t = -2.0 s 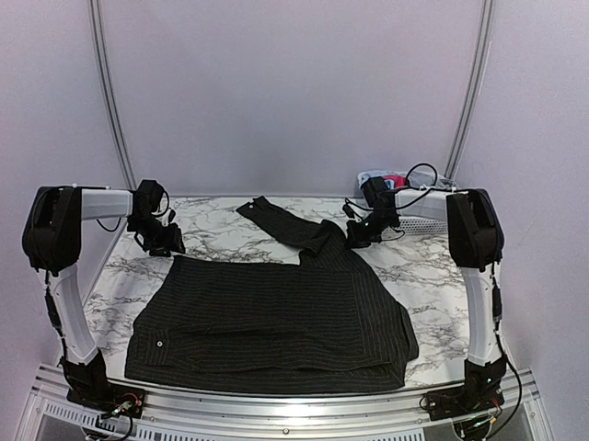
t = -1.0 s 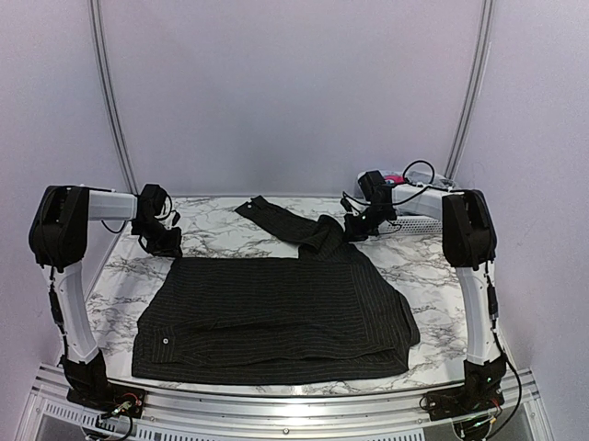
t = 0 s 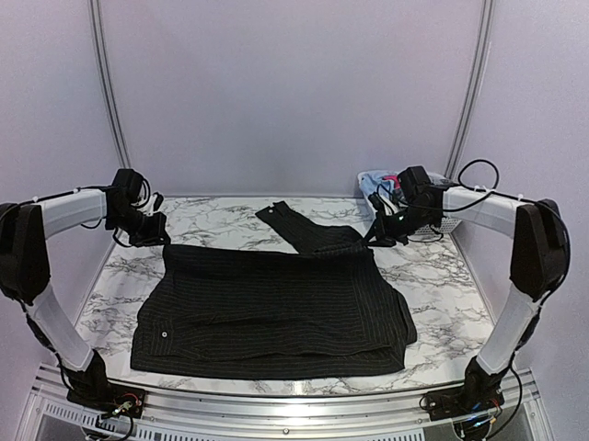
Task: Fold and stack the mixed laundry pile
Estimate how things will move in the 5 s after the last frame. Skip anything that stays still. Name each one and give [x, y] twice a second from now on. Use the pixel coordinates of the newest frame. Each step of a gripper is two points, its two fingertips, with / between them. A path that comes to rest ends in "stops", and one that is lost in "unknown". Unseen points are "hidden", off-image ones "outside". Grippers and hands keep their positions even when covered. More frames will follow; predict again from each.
black pinstriped shirt: [276, 306] [277, 313] [278, 321] [278, 321] [280, 321] [279, 320] [279, 320] [279, 320] [279, 320] [279, 319] [280, 313]
robot's left gripper: [168, 241]/[168, 241] [161, 260]/[161, 260] [150, 287]/[159, 284] [163, 259]/[175, 254] [167, 299]/[177, 297] [166, 297]/[177, 295] [162, 282]/[185, 278] [161, 256]/[191, 250] [156, 250]/[187, 244] [164, 229]/[192, 220] [193, 193]/[217, 193]
robot's right gripper: [363, 243]/[363, 243] [368, 269]/[368, 269] [368, 304]/[368, 304] [367, 316]/[367, 316] [368, 309]/[369, 309] [372, 276]/[382, 278] [345, 236]/[360, 237] [311, 230]/[328, 227] [305, 226]/[322, 222] [304, 229]/[304, 229] [291, 176]/[291, 176]

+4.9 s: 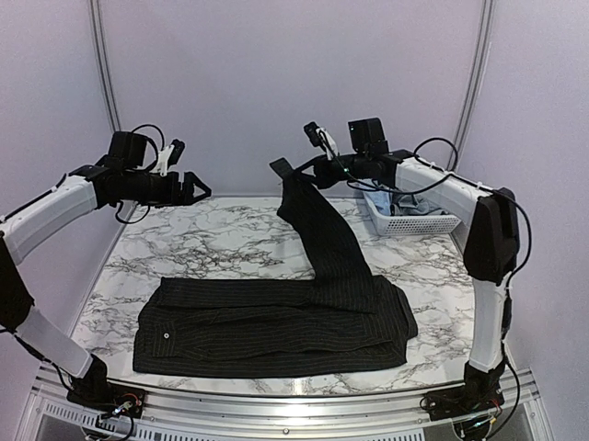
black pinstriped shirt: [281, 312] [279, 317] [277, 321] [277, 322] [276, 326] [276, 330] [277, 331] [277, 330] stops
robot's left gripper: [186, 196]/[211, 193] [213, 221]/[231, 243] [243, 236]/[257, 266] [264, 250]/[267, 254] [285, 254]/[285, 254] [333, 355]/[333, 355] [371, 350]/[371, 350] [368, 325]/[368, 325] [256, 281]/[256, 281] [201, 293]/[201, 293] [174, 290]/[201, 289]
robot's right gripper: [295, 176]/[295, 176] [274, 222]/[274, 222] [281, 243]/[281, 243] [290, 246]/[290, 246] [324, 245]/[333, 217] [354, 233]/[370, 212] [316, 294]/[324, 286] [314, 308]/[320, 302] [340, 277]/[351, 272] [350, 286]/[363, 283] [349, 274]/[361, 271]

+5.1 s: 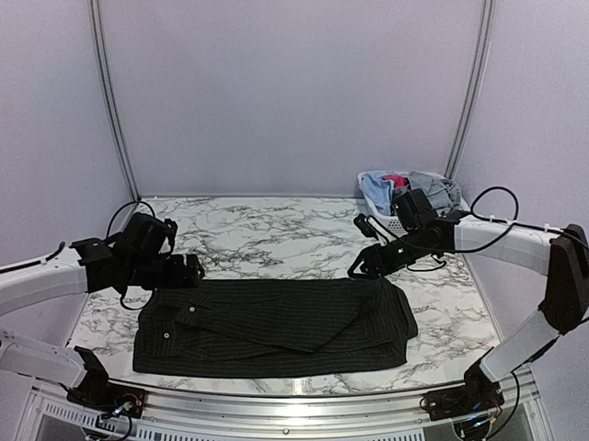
black pinstriped shirt: [273, 328] [268, 325] [257, 319] [239, 307] [243, 306] [261, 301] [269, 300] [274, 293] [281, 286] stops
robot's left gripper: [170, 274]/[204, 272] [199, 276]/[229, 279] [195, 313]/[219, 317] [194, 288]/[221, 292] [197, 288]/[216, 296] [243, 317]/[260, 324] [233, 277]/[251, 278] [240, 297]/[249, 298] [241, 283]/[260, 283] [210, 340]/[227, 334] [230, 349]/[242, 343]
robot's right gripper: [348, 274]/[360, 270] [332, 303]/[344, 300] [311, 294]/[322, 290] [293, 247]/[307, 242] [302, 291]/[313, 288] [295, 244]/[304, 242] [309, 234]/[320, 232] [289, 285]/[299, 284] [310, 260]/[321, 260] [349, 321]/[360, 323] [343, 343]/[352, 345]

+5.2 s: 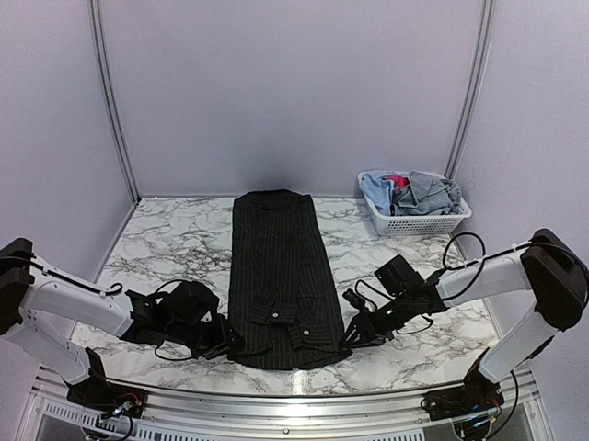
black pinstriped shirt: [283, 284] [283, 285] [283, 286] [282, 293] [281, 277] [280, 261] [279, 255] [278, 249] stops
robot's left gripper: [234, 349]/[244, 344] [233, 353]/[243, 346] [236, 359]/[249, 351] [241, 366]/[241, 366] [240, 326]/[240, 326] [241, 266]/[241, 266] [244, 238]/[244, 238] [244, 247]/[244, 247] [244, 256]/[244, 256] stops
robot's right gripper: [340, 345]/[346, 346] [343, 352]/[343, 352] [343, 353]/[343, 353] [339, 354]/[339, 354] [333, 324]/[333, 324] [320, 261]/[320, 261] [315, 238]/[315, 238] [315, 245]/[315, 245] [315, 251]/[320, 253] [309, 211]/[319, 216] [285, 282]/[292, 284]

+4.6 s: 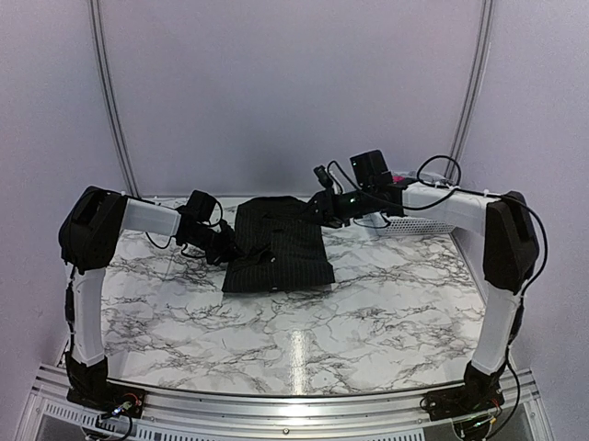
robot's left gripper: [243, 257]/[244, 256] [240, 258]/[248, 250] [224, 253]/[241, 235] [224, 265]/[238, 250] [235, 268]/[246, 257] [250, 236]/[251, 235] [261, 234]/[268, 225] [233, 206]/[253, 186] [245, 249]/[264, 230] [240, 260]/[260, 243] [270, 266]/[289, 251]
robot's right gripper: [297, 217]/[306, 221] [285, 284]/[292, 286] [285, 281]/[293, 284] [284, 264]/[292, 267] [281, 270]/[289, 273] [281, 270]/[291, 274] [292, 257]/[303, 261] [267, 233]/[275, 239] [273, 256]/[281, 265] [274, 243]/[282, 252] [281, 260]/[289, 269]

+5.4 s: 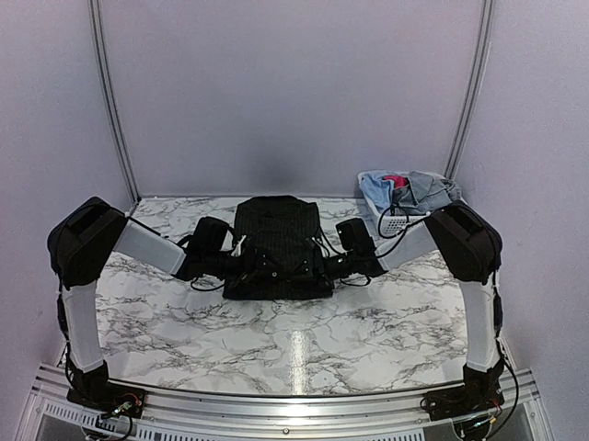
black pinstriped shirt: [277, 250] [277, 250] [277, 250] [277, 250] [279, 265] [281, 290] [281, 290] [281, 290] [281, 291] [281, 296] [280, 306]
robot's left gripper: [264, 287]/[281, 269] [264, 250]/[281, 232] [259, 263]/[276, 245] [256, 246]/[271, 228] [253, 261]/[269, 244] [236, 277]/[258, 263] [240, 300]/[264, 325] [276, 331]/[284, 359] [286, 336]/[287, 348] [283, 346]/[283, 346] [274, 351]/[274, 352]
robot's right gripper: [287, 277]/[296, 286] [281, 248]/[287, 256] [281, 265]/[287, 272] [282, 266]/[289, 272] [284, 280]/[291, 285] [299, 309]/[307, 312] [280, 285]/[285, 286] [278, 310]/[283, 311] [278, 311]/[282, 311] [272, 279]/[278, 280] [270, 316]/[275, 316]

